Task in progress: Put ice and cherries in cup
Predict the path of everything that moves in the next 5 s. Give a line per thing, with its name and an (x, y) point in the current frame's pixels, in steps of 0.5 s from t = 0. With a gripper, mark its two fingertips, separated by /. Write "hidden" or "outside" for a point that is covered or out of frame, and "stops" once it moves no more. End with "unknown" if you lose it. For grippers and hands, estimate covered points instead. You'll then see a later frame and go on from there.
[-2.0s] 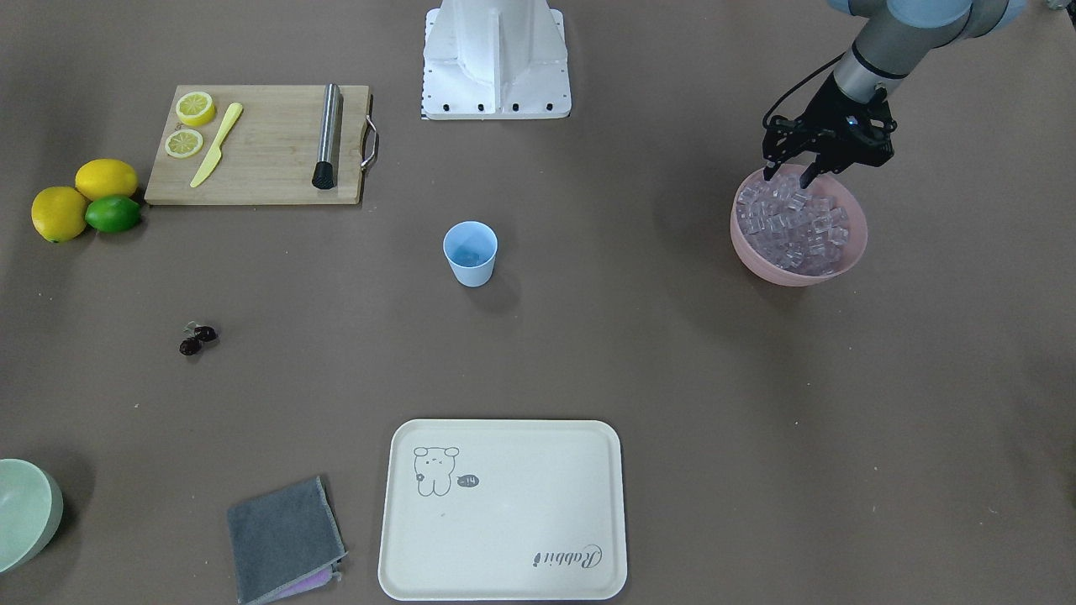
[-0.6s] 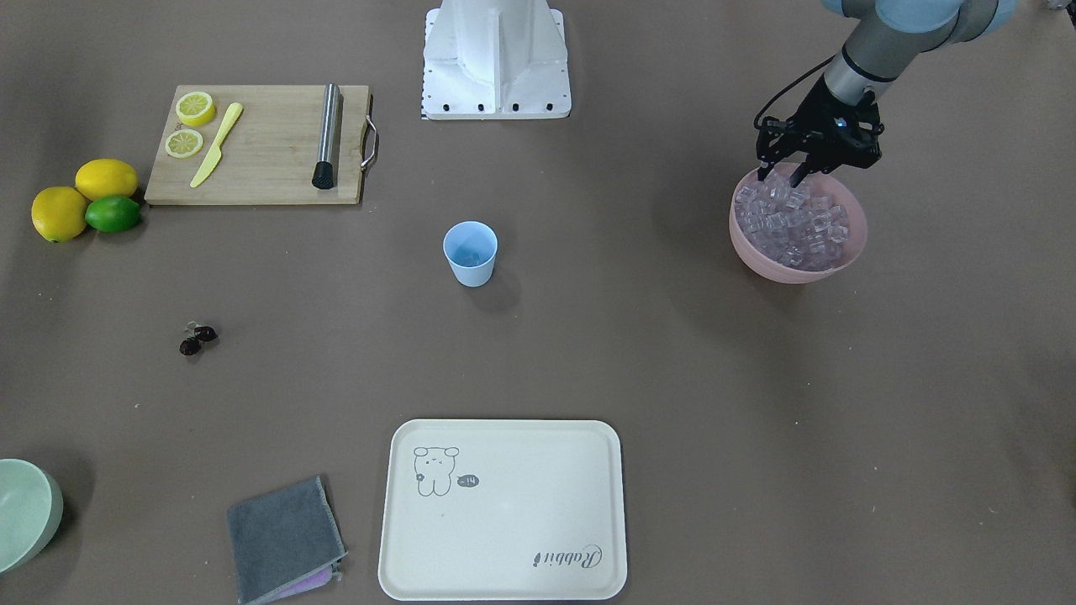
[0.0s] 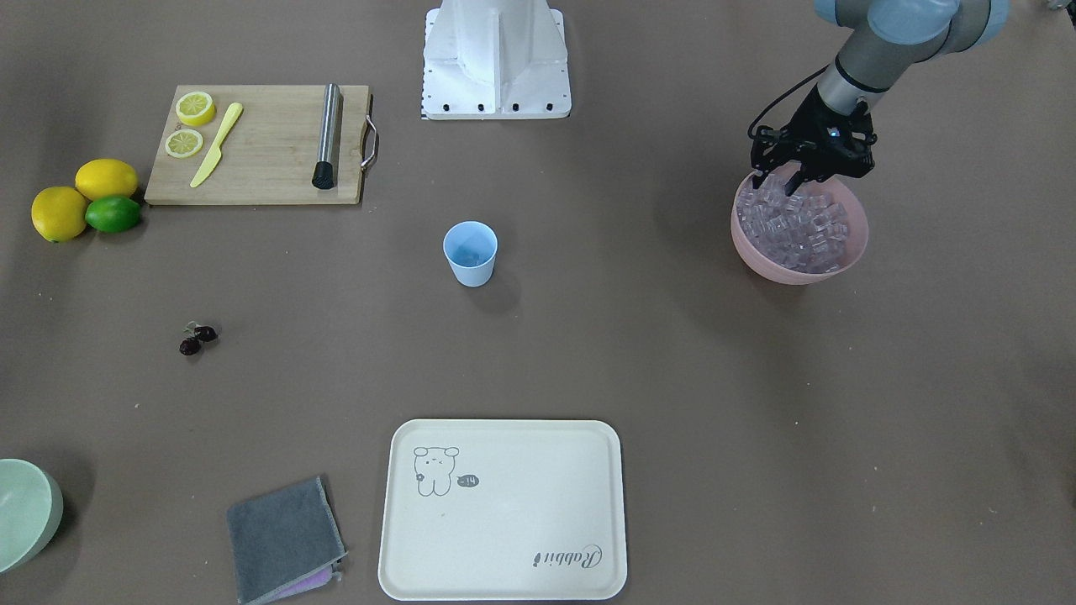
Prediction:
clear ice cube: (770, 193) (770, 193) (770, 193) (770, 193) (770, 193) (769, 191) (767, 189) (768, 188) (777, 186) (798, 199) (660, 202)
robot's left gripper: (785, 193)/(755, 186) (788, 193)/(758, 187) (793, 191)/(764, 185) (791, 189)/(760, 183) (794, 187)/(757, 183) (791, 186)/(752, 181) (776, 188)/(757, 186) (769, 189)/(756, 187) (786, 187)/(773, 185) (803, 202)/(789, 198) (666, 212)/(651, 207)

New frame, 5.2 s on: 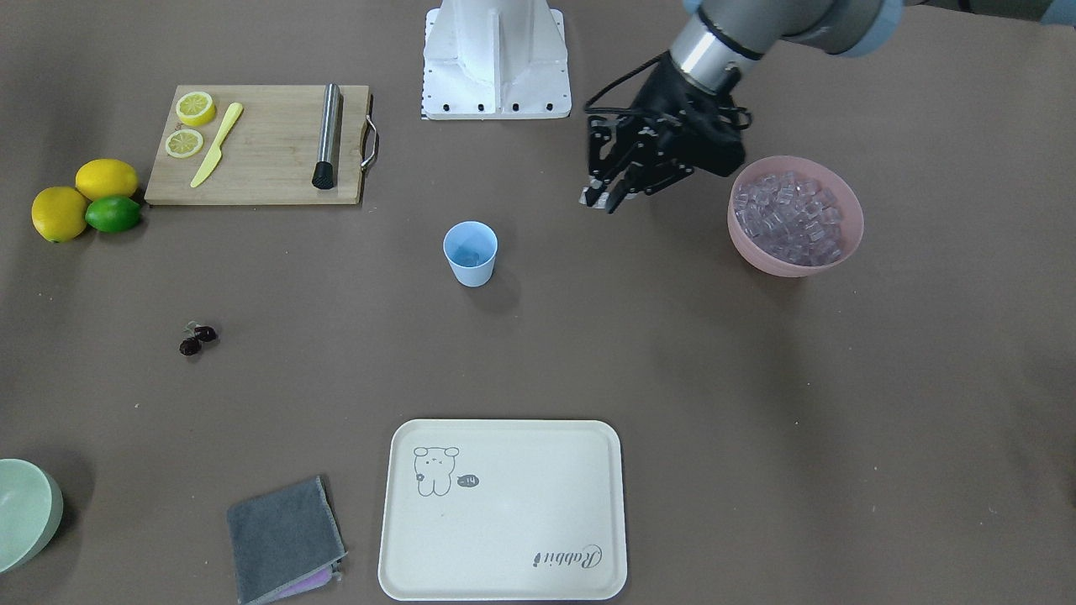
clear ice cube: (594, 203) (497, 223) (479, 239) (478, 250) stops
robot's left gripper: (588, 209)/(572, 204) (496, 227)/(481, 223) (485, 240)/(469, 236) (490, 238)/(451, 229) (558, 225)/(491, 211) (694, 233)/(620, 222) (754, 243)/(675, 233) stops
robot's right gripper: outside outside outside outside outside (68, 241)/outside (173, 285)/(106, 301) (219, 311)/(155, 326) (231, 326)/(169, 340) (226, 326)/(167, 339) (214, 333)/(182, 339)

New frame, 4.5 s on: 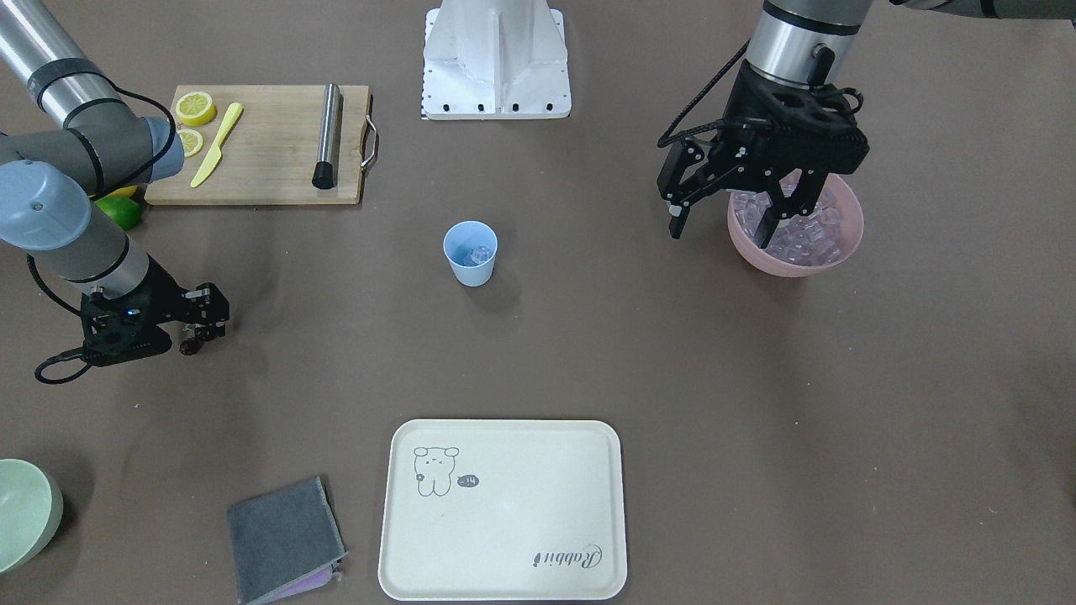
pair of dark cherries: (198, 339) (197, 339) (233, 328) (275, 314) (316, 301) (390, 274) (469, 245) (469, 239) (473, 250) (473, 259) (472, 262)
robot's left gripper: (756, 244)/(678, 234) (754, 244)/(676, 234) (752, 244)/(674, 234) (753, 244)/(675, 233) (756, 244)/(678, 235) (755, 245)/(677, 235) (754, 246)/(677, 236) (755, 247)/(679, 239) (758, 246)/(682, 237) (760, 243)/(684, 233) (815, 238)/(738, 230)
robot's right gripper: (226, 327)/(168, 339) (213, 333)/(183, 339) (208, 334)/(197, 337) (211, 326)/(202, 328) (317, 290)/(308, 293) (460, 242)/(452, 245) (482, 228)/(474, 231) (477, 227)/(469, 230) (478, 222)/(465, 227) (481, 218)/(432, 235) (392, 232)/(330, 250)

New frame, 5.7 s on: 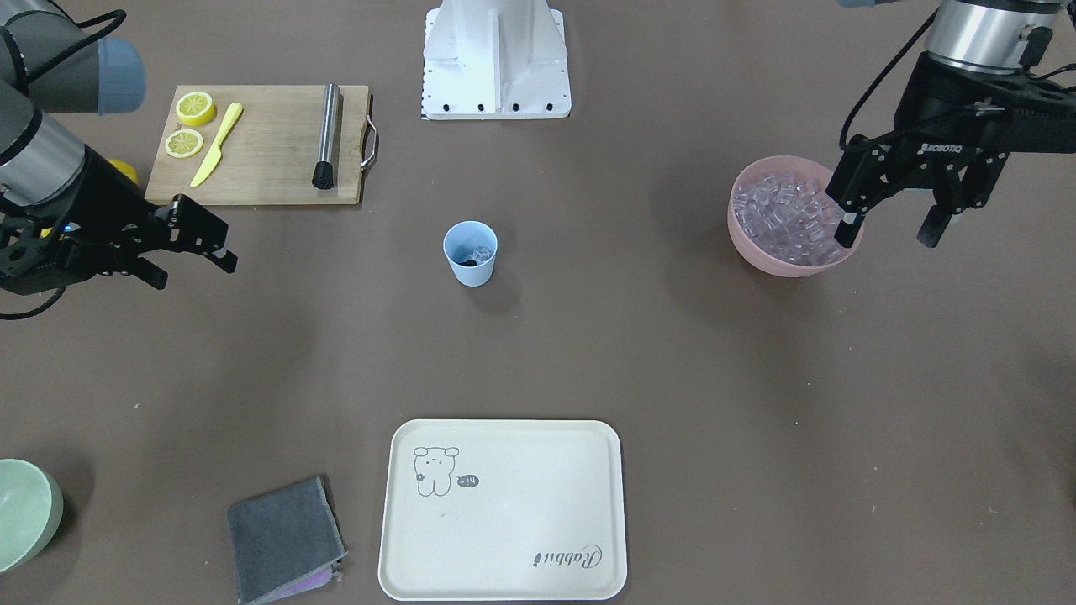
robot's left gripper: (922, 245)/(844, 244) outside/(1030, 235) outside outside outside outside outside outside outside outside outside
robot's right gripper: (239, 263)/(175, 278) (87, 274)/(11, 289) outside outside outside outside outside outside outside stops

